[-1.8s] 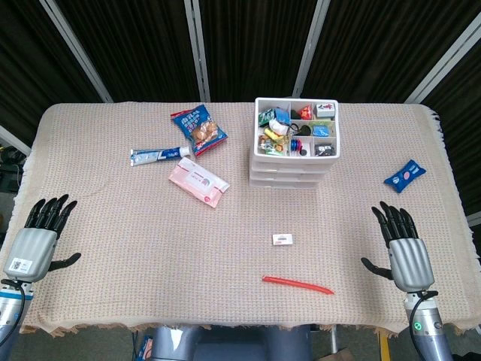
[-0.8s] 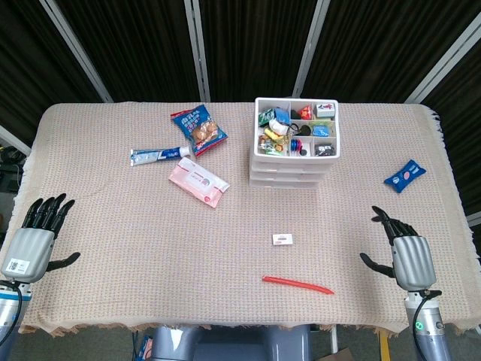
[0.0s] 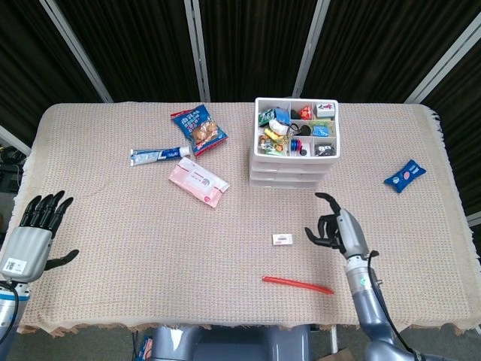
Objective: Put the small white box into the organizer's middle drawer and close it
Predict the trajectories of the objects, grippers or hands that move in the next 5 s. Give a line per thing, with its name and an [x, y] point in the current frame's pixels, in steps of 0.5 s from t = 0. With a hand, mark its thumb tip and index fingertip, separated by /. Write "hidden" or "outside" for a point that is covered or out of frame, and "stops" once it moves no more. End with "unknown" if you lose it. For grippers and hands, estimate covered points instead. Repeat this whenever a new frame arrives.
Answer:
right robot hand: [306, 228]/[316, 194] [282, 217]/[293, 192] [266, 207]/[280, 186] [265, 197]/[279, 179] [268, 190]/[281, 177] [270, 185]/[277, 178] [272, 183]/[277, 178] [271, 189]/[275, 183] [271, 195]/[274, 188] [276, 201]/[282, 187] [297, 199]/[310, 170]

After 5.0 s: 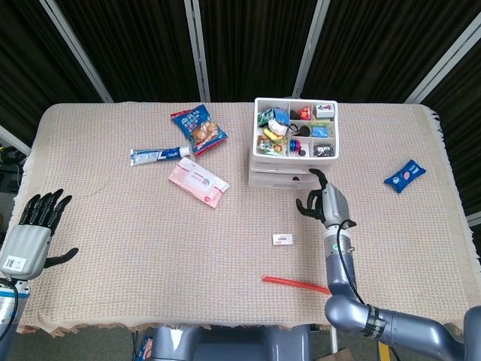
clear plastic drawer: [287, 169] [287, 169] [287, 171] [286, 176] [287, 185] [287, 189] stops
right robot hand: [297, 199]/[310, 170] [301, 199]/[310, 175] [301, 199]/[307, 182] [302, 202]/[307, 188] [304, 211]/[308, 198] [302, 217]/[311, 193] [298, 248]/[305, 212] [298, 254]/[300, 225] [295, 252]/[297, 229] [288, 249]/[289, 229] [283, 247]/[285, 229]

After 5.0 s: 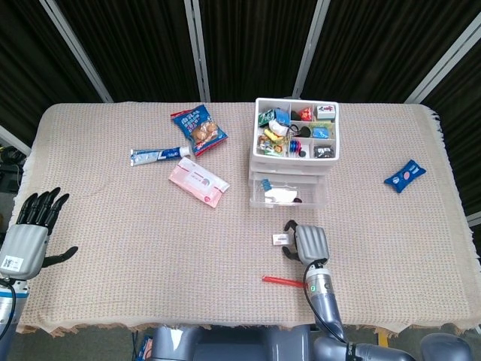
small white box: [283, 239] [282, 238] [282, 238] [282, 238] [283, 236] [294, 224] [314, 187] [302, 192] stops
right robot hand: [283, 247]/[285, 229] [282, 244]/[283, 229] [282, 244]/[283, 227] [282, 244]/[283, 227] [284, 243]/[285, 230] [294, 231]/[296, 217] [313, 195]/[318, 180] [306, 199]/[312, 171] [311, 212]/[311, 188] [314, 228]/[307, 208] [304, 240]/[291, 223]

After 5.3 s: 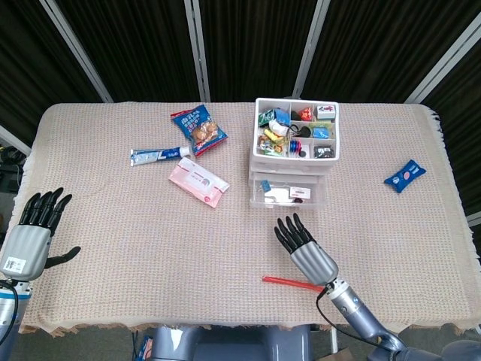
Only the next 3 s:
clear plastic drawer: [287, 189] [287, 188] [287, 183] [288, 172] [289, 165] stops
right robot hand: [289, 244]/[275, 228] [287, 233]/[275, 217] [289, 223]/[278, 207] [296, 211]/[288, 194] [300, 205]/[294, 187] stops

